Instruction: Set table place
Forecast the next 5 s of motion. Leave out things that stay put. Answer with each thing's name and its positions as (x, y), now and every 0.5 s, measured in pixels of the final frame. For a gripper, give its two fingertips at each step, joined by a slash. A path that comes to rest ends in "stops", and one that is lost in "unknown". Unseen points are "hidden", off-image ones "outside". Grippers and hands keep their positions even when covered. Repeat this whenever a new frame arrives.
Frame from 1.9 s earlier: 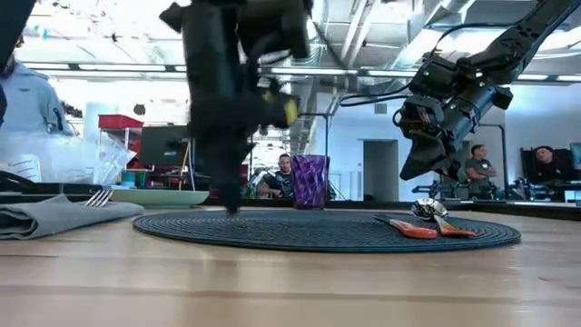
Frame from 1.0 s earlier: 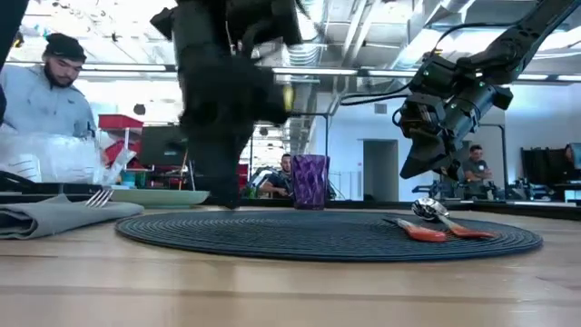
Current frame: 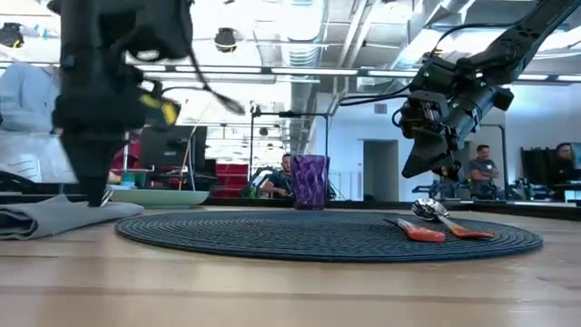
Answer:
round dark woven placemat: (329, 234) (329, 234) (330, 234) (340, 235) stops
orange-handled knife: (418, 231) (418, 231) (419, 231) (427, 231) stops
grey cloth napkin: (56, 218) (61, 218) (71, 218) (64, 217) stops
metal fork: (96, 200) (103, 200) (117, 200) (101, 200) (94, 200) stops
pale green plate: (157, 197) (157, 197) (157, 197) (157, 197) (157, 197) (157, 197) (157, 197) (157, 197) (157, 197) (171, 187) (202, 162)
left gripper: (93, 207)/(98, 205) (96, 210)/(102, 208) (120, 201)/(125, 199) (150, 161)/(154, 159) (165, 158)/(169, 156) (169, 180)/(173, 178) (179, 186)/(183, 184) (197, 169)/(201, 167) (192, 197)/(198, 191) (183, 209)/(187, 202) (215, 160)/(218, 155)

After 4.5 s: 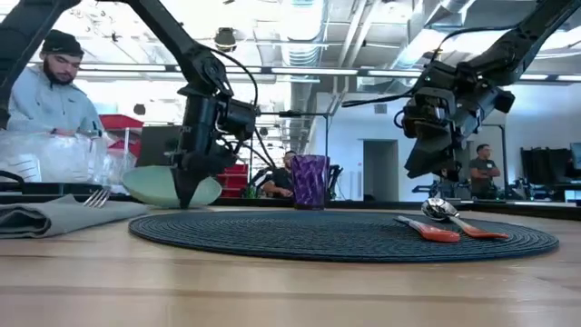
pale green plate: (171, 187) (202, 162) (242, 140) (272, 162) (298, 165) (296, 176) (302, 180) (302, 184) (299, 193) (294, 204) (294, 204)
left gripper: (183, 209)/(187, 202) (215, 160)/(218, 155) (246, 122)/(248, 117) (259, 139)/(262, 133) (276, 144)/(279, 136) (274, 159)/(278, 151) (278, 167)/(282, 159) (277, 172)/(280, 165) (274, 178)/(282, 173) (267, 170)/(281, 168) (247, 103)/(255, 100)
right gripper: (405, 168)/(410, 178) (411, 175)/(417, 183) (430, 187)/(434, 193) (434, 188)/(440, 193) (434, 188)/(440, 193) (435, 187)/(441, 193) (435, 187)/(441, 193) (436, 187)/(442, 193) (434, 182)/(441, 190) (422, 169)/(431, 178) (377, 133)/(384, 139)

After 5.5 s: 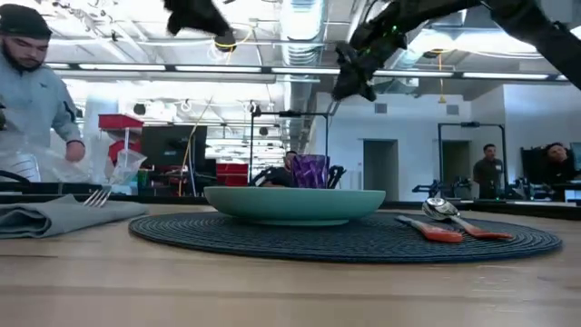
purple textured cup: (310, 182) (310, 182) (310, 182) (324, 178) (341, 172) (359, 167) (380, 170) (401, 174) (419, 178) stops
left gripper: (227, 35)/(230, 32) (205, 48)/(211, 39) (201, 54)/(208, 44) (199, 57)/(206, 47) (197, 59)/(203, 51) (194, 62)/(200, 54) (194, 63)/(200, 55) (195, 63)/(200, 55) (189, 60)/(195, 52) (160, 48)/(165, 37) (130, 37)/(135, 22)
right gripper: (332, 96)/(338, 101) (341, 123)/(345, 127) (328, 143)/(334, 149) (336, 150)/(343, 153) (350, 154)/(357, 154) (364, 157)/(372, 155) (387, 162)/(394, 159) (411, 166)/(419, 164) (433, 159)/(440, 159) (442, 107)/(445, 116) (450, 55)/(450, 72)

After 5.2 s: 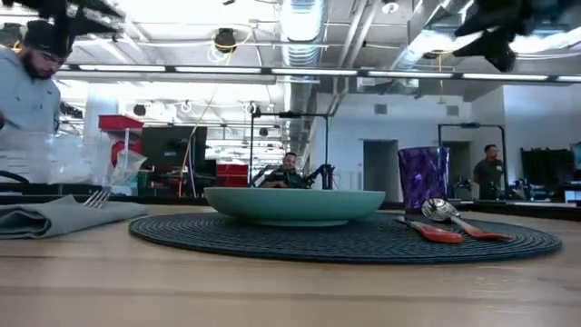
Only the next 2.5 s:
left gripper: (118, 32)/(123, 16) (150, 104)/(153, 93) (159, 121)/(162, 112) stops
right gripper: (454, 35)/(452, 55) (452, 86)/(448, 105) (446, 111)/(445, 127) (442, 116)/(443, 132) (441, 124)/(442, 139) (441, 128)/(442, 143)

